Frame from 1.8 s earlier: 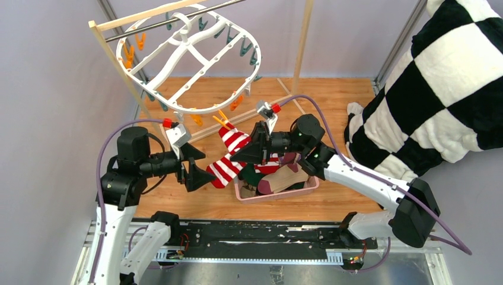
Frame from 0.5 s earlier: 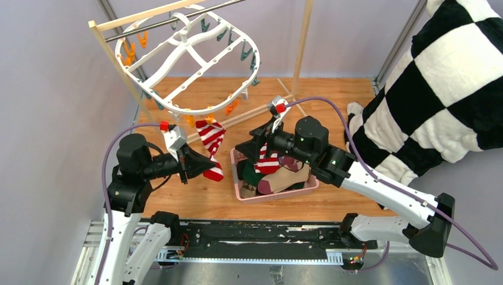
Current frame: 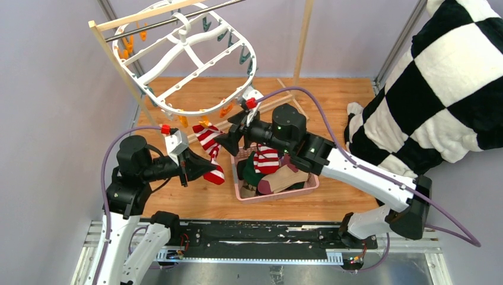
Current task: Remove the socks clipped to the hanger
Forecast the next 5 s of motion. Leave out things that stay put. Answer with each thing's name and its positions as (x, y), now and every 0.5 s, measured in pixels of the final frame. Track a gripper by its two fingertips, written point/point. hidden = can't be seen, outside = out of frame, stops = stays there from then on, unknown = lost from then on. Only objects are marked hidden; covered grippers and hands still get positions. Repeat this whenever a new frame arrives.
left gripper: (217, 165)/(216, 168) (217, 166)/(216, 169) (217, 167)/(216, 170) (217, 170)/(216, 173) (217, 176)/(216, 179) (219, 179)/(219, 182) stops
right gripper: (228, 120)/(215, 139) (213, 116)/(203, 135) (203, 113)/(193, 131) (211, 112)/(195, 129) (218, 121)/(206, 141) (210, 117)/(197, 137) (202, 115)/(190, 133) (202, 114)/(190, 129) (199, 112)/(185, 123) (195, 113)/(185, 119) (201, 111)/(192, 119)

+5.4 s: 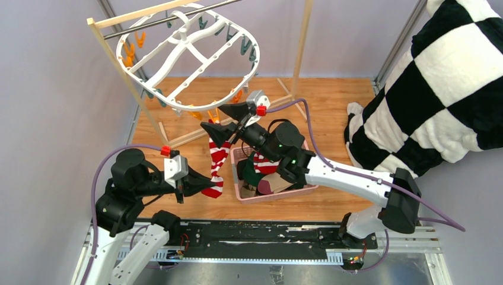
red and white striped sock: (218, 157) (212, 158) (214, 156) (235, 143) (228, 148) (222, 151) (220, 153) (218, 155) (217, 155) stops
left gripper: (217, 183)/(216, 185) (216, 181)/(216, 184) (215, 176)/(216, 183) (208, 159)/(217, 186) (210, 156)/(221, 182) (211, 157)/(221, 177) (212, 158)/(217, 170) (214, 160)/(214, 164) (213, 160)/(213, 164) (212, 160)/(212, 164) (210, 164)/(210, 167)
right gripper: (218, 107)/(200, 124) (224, 122)/(209, 135) (224, 136)/(213, 145) (222, 138)/(222, 141) (224, 150)/(225, 153) (223, 149)/(222, 155) (222, 134)/(215, 144) (221, 118)/(208, 134) (210, 119)/(201, 130) (200, 119)/(194, 126) (200, 117)/(194, 124)

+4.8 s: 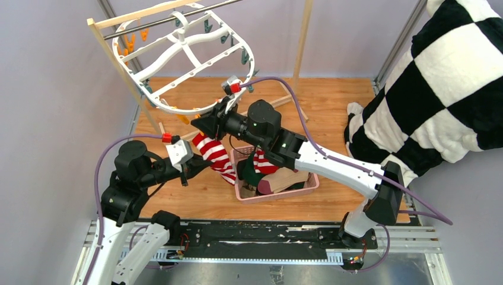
red and white striped sock: (215, 156) (213, 162) (215, 164) (222, 163) (262, 158) (270, 166) (271, 167) (274, 166) stops
left gripper: (211, 161)/(211, 165) (210, 169)/(210, 172) (207, 165)/(213, 179) (204, 158)/(216, 183) (200, 150)/(211, 168) (191, 146)/(199, 150) (183, 148)/(187, 149) (180, 143)/(186, 146) (185, 132)/(194, 144) (190, 134)/(198, 139) (192, 136)/(198, 137)
right gripper: (194, 118)/(190, 123) (211, 116)/(199, 126) (215, 140)/(209, 147) (222, 164)/(222, 167) (259, 155)/(261, 161) (275, 158)/(278, 168) (272, 155)/(276, 165) (281, 154)/(289, 162) (320, 145)/(331, 148) (330, 154)/(338, 156) (328, 155)/(336, 157)

